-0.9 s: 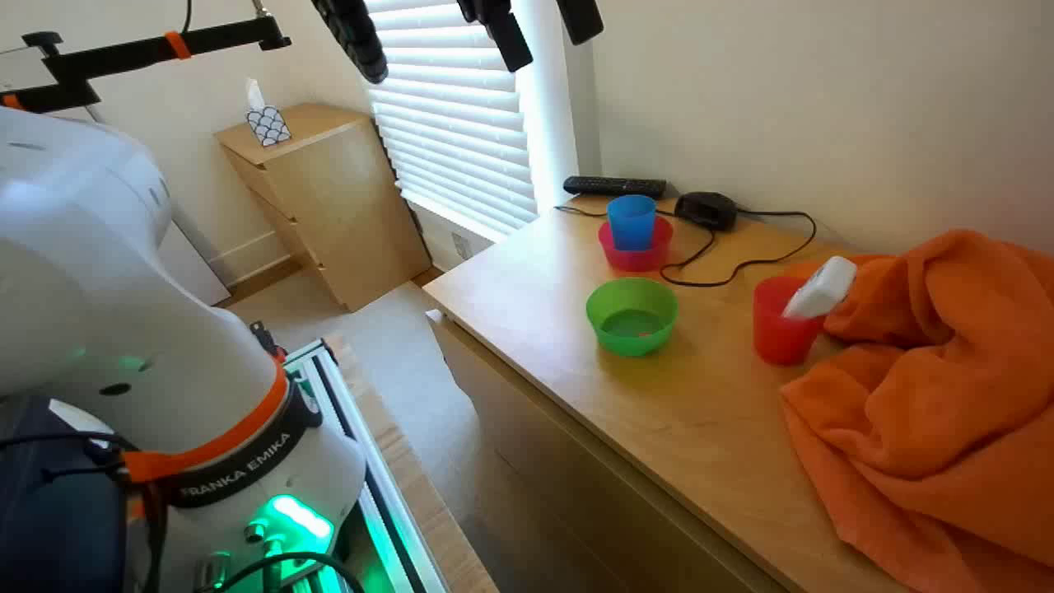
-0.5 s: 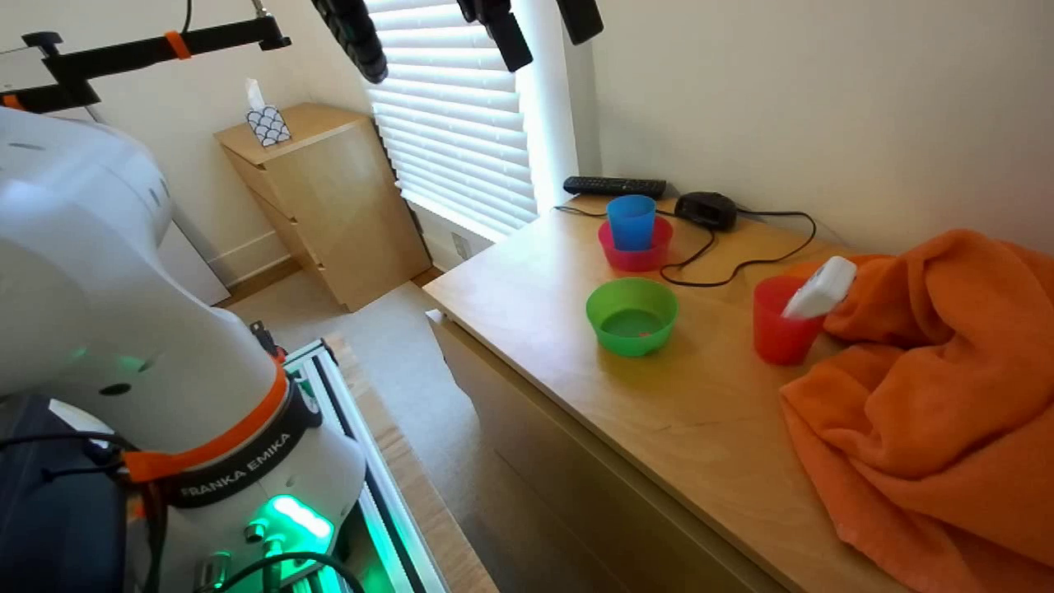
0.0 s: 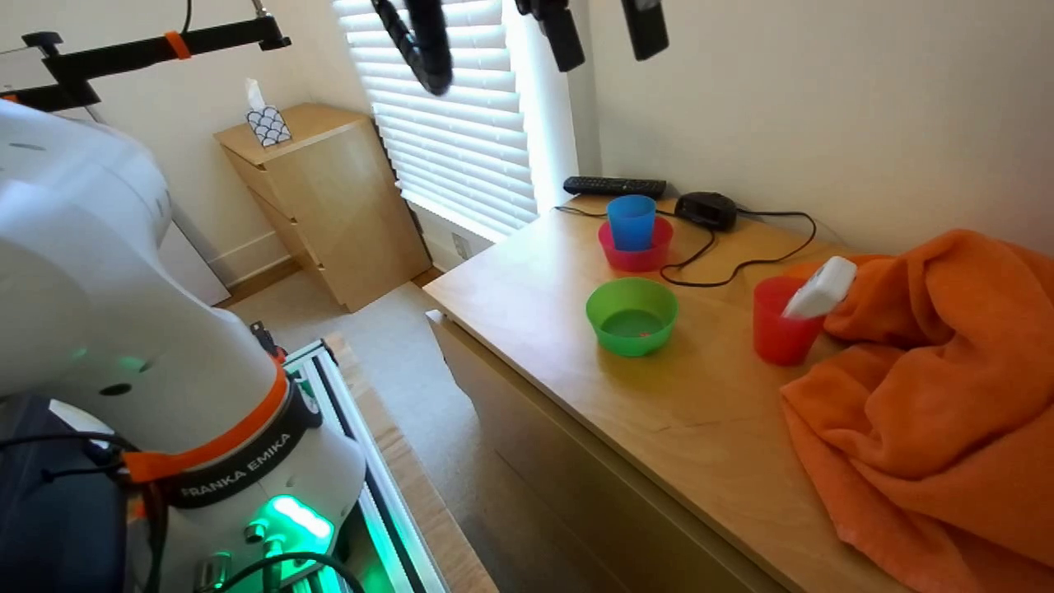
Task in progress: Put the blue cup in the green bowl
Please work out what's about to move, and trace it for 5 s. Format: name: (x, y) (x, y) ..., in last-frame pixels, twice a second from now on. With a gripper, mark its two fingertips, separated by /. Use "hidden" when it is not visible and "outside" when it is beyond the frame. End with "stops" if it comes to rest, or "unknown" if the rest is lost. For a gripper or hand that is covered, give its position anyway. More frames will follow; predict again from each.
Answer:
blue cup: (632, 224) (632, 224) (632, 224) (632, 224) (628, 224) (619, 223) (610, 223) (601, 191) (592, 183) (585, 198) (599, 219)
gripper: (655, 56)/(579, 71) (713, 134)/(640, 115) (691, 187)/(628, 168) (707, 203)/(651, 186) (691, 214)/(641, 200) (666, 227)/(644, 221) (630, 228)/(627, 228) (620, 191)/(617, 191) (605, 188)/(602, 187) (599, 201)/(596, 200) (604, 234)/(603, 231)

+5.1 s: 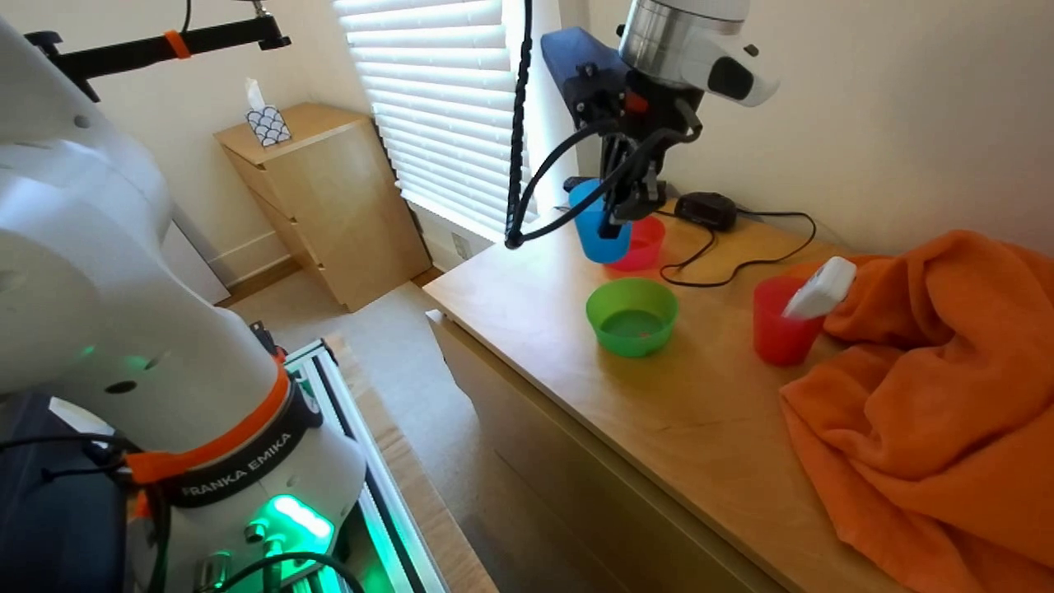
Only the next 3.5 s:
blue cup: (601, 222) (618, 244) (626, 270) (639, 289) (634, 295) (631, 296) (624, 301) (619, 305)
gripper: (607, 238)/(606, 236) (621, 262)/(620, 259) (625, 288)/(625, 285) (639, 303)/(639, 300) (632, 305)/(632, 302) (627, 305)/(627, 303) (623, 304)/(624, 297) (621, 295)/(620, 266)

